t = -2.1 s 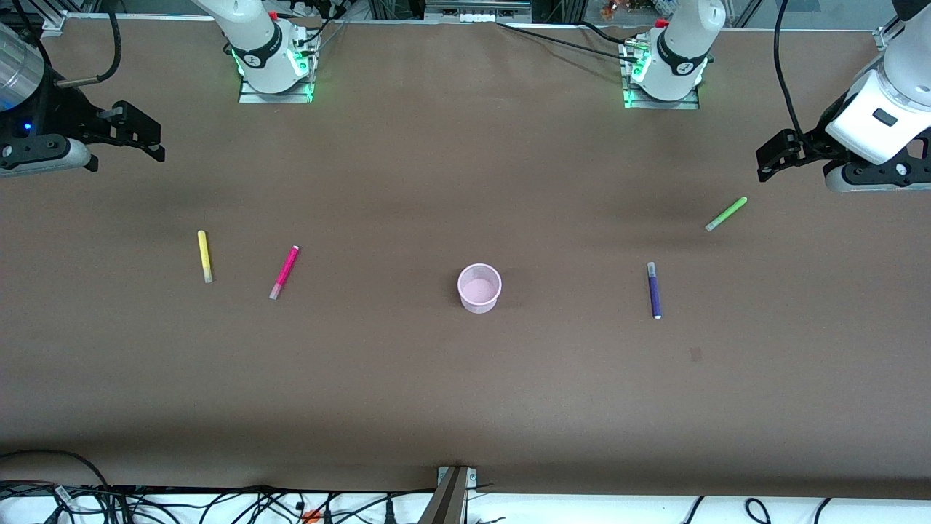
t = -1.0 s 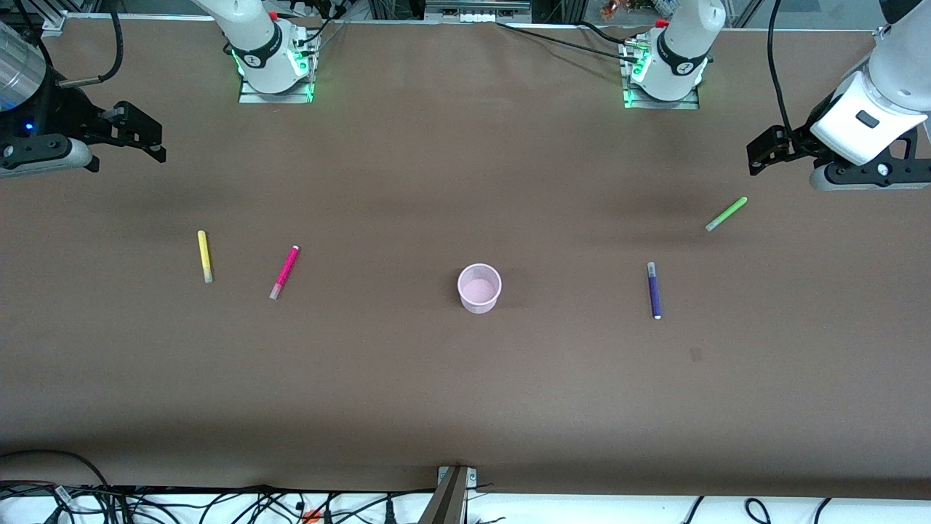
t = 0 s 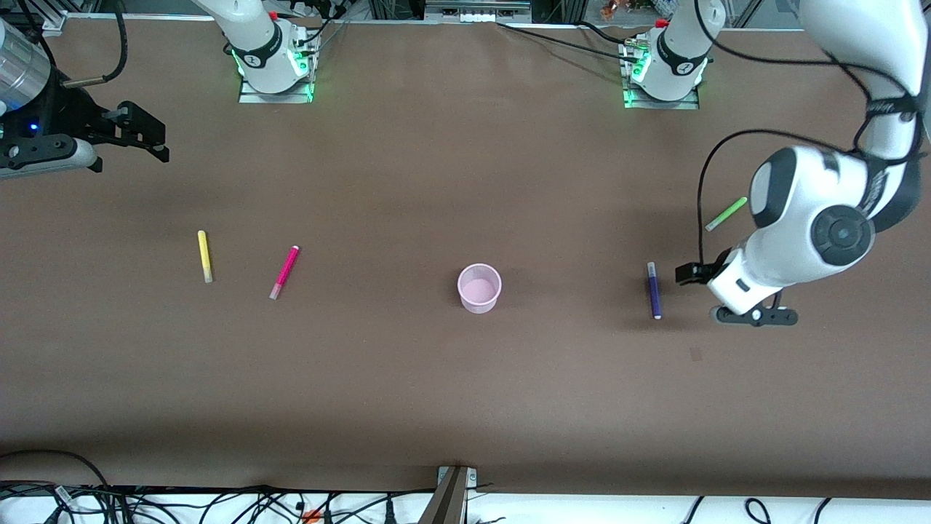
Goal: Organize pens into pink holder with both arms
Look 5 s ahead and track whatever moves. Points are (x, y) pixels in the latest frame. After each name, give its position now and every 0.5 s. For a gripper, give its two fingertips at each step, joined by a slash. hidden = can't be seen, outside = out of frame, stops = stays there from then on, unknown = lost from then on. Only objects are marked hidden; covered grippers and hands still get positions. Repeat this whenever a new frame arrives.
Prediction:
purple pen: (653, 290) (653, 290) (654, 290) (651, 290) (611, 294) (561, 296) (511, 297) (470, 298) (472, 294) stops
robot's left gripper: (682, 280)/(727, 282) (650, 309)/(690, 312) (648, 304)/(666, 307) (653, 307)/(660, 308) (601, 310)/(608, 313) (539, 297)/(546, 301) (476, 282)/(482, 287) (451, 296)/(456, 303) (452, 293)/(460, 305) (452, 264)/(477, 297) (523, 218)/(555, 250)
robot's right gripper: (104, 167)/(165, 158) (119, 187)/(178, 179) (162, 227)/(214, 220) (217, 250)/(260, 255) (245, 252)/(282, 261) (266, 244)/(299, 254) (272, 242)/(299, 251) (279, 247)/(294, 252) (283, 248)/(289, 250) (287, 245)/(293, 247) (305, 237)/(311, 240)

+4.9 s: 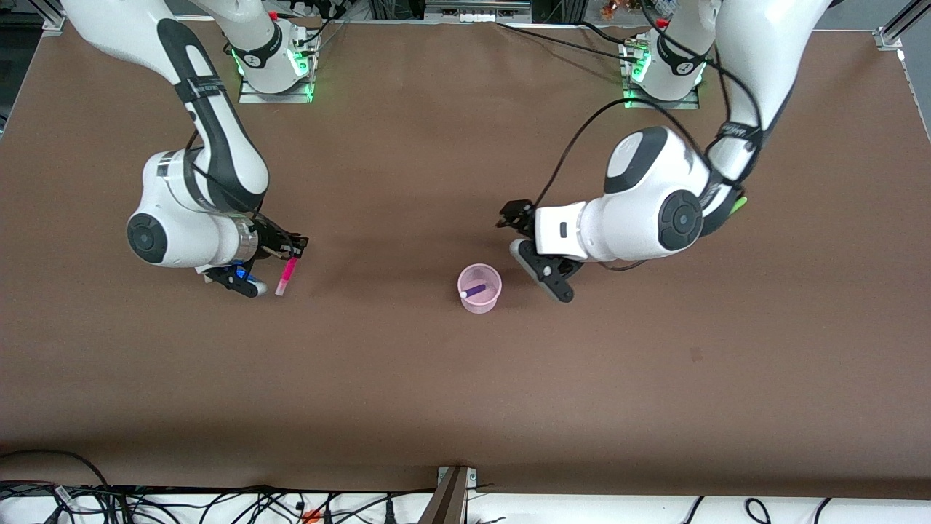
pink pen: (288, 271) (335, 269) (411, 270) (486, 271) (492, 271) (492, 273) (490, 278) stops
robot's left gripper: (502, 223)/(531, 256) (608, 222)/(653, 241) (710, 191)/(773, 194) (779, 200)/(838, 197) (780, 190)/(838, 188) (778, 188)/(837, 187) stops
robot's right gripper: (298, 239)/(305, 242) (352, 240)/(355, 245) (434, 261)/(435, 269) (504, 269)/(503, 277) (511, 268)/(510, 277) (510, 269)/(509, 278) (507, 271)/(506, 280) (504, 265)/(503, 296) (435, 261)/(452, 293) (283, 235)/(319, 256) (184, 174)/(235, 181)

